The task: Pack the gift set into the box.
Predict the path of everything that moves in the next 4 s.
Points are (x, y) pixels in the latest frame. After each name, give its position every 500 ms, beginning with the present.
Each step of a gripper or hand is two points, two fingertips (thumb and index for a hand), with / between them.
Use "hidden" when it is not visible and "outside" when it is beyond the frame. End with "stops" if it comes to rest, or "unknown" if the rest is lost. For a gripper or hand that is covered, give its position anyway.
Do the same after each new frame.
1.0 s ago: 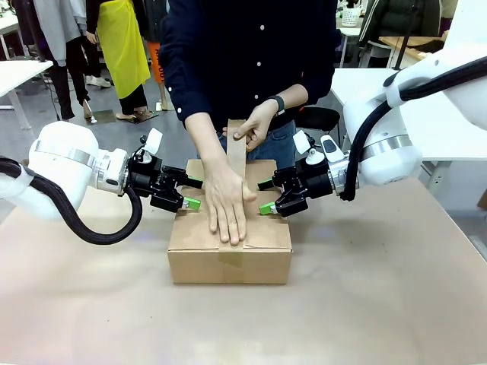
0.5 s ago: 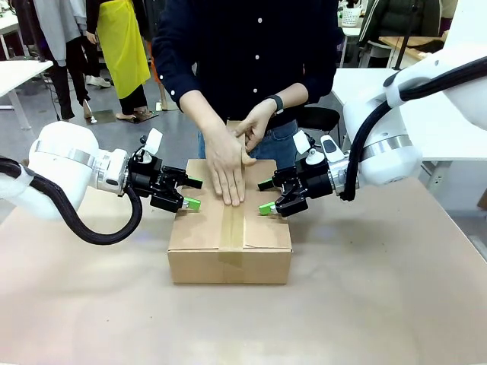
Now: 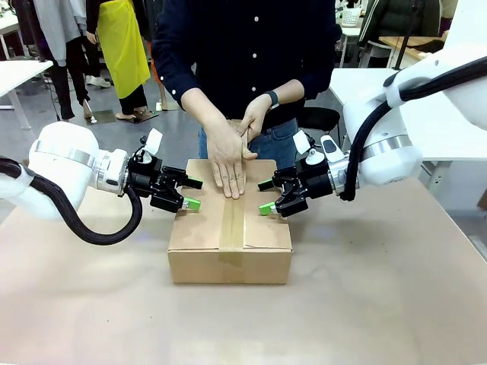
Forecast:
brown packing tape strip: (234, 204) (234, 208) (234, 211) (234, 214) stops
hand on the left: (256, 156)/(242, 192) (255, 157)/(242, 192) (249, 157)/(243, 182) (240, 140)/(243, 160) (221, 162)/(219, 176) (196, 169)/(193, 182) outside outside outside
hand on the right: (238, 135)/(239, 144) (243, 151)/(240, 158) (239, 152)/(237, 160) (236, 149)/(239, 158) (266, 162)/(274, 175) (274, 172)/(280, 185) (278, 175)/(284, 188) (277, 177)/(283, 192) (289, 180)/(295, 194)
robot's left gripper: (200, 207)/(202, 186) (200, 208)/(202, 186) (200, 208)/(202, 186) (200, 207)/(202, 186) (200, 207)/(203, 186) (200, 207)/(203, 186) (147, 168)/(152, 141) (1, 157)/(9, 124) (38, 157)/(47, 123)
robot's right gripper: (259, 189)/(260, 210) (259, 189)/(260, 210) (259, 189)/(260, 210) (259, 189)/(260, 210) (259, 189)/(260, 210) (259, 189)/(260, 210) (304, 131)/(305, 154) (410, 112)/(403, 127) (388, 107)/(383, 127)

